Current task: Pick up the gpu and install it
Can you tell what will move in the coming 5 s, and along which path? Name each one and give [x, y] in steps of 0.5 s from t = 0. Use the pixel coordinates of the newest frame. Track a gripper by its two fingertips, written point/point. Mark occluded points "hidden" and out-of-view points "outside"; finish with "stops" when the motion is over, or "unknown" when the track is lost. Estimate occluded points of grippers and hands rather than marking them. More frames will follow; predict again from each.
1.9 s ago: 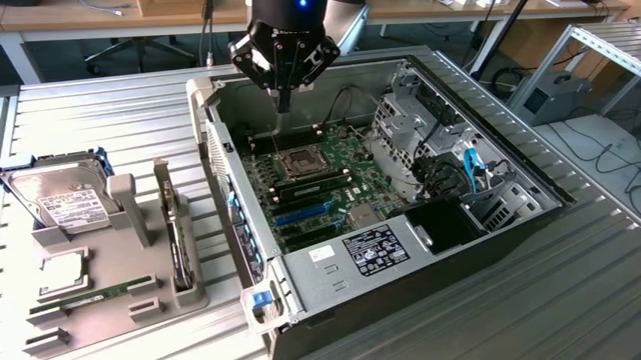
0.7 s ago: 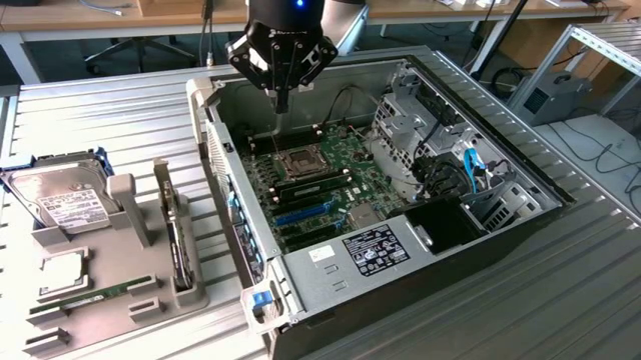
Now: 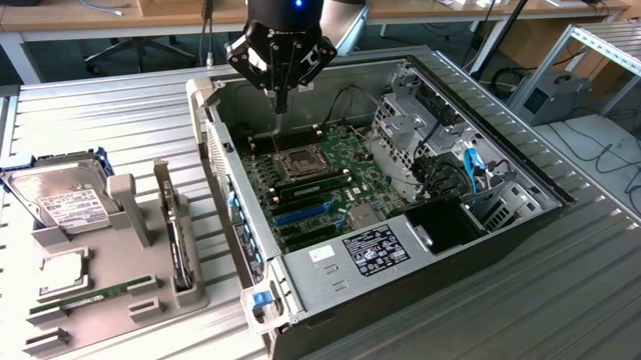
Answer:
gripper: [280, 108]/[280, 108] [279, 109]/[278, 109] [272, 110]/[271, 110] [270, 110]/[270, 110] [269, 111]/[268, 111] [268, 111]/[267, 111] [266, 111]/[266, 111] [265, 111]/[264, 112] stops

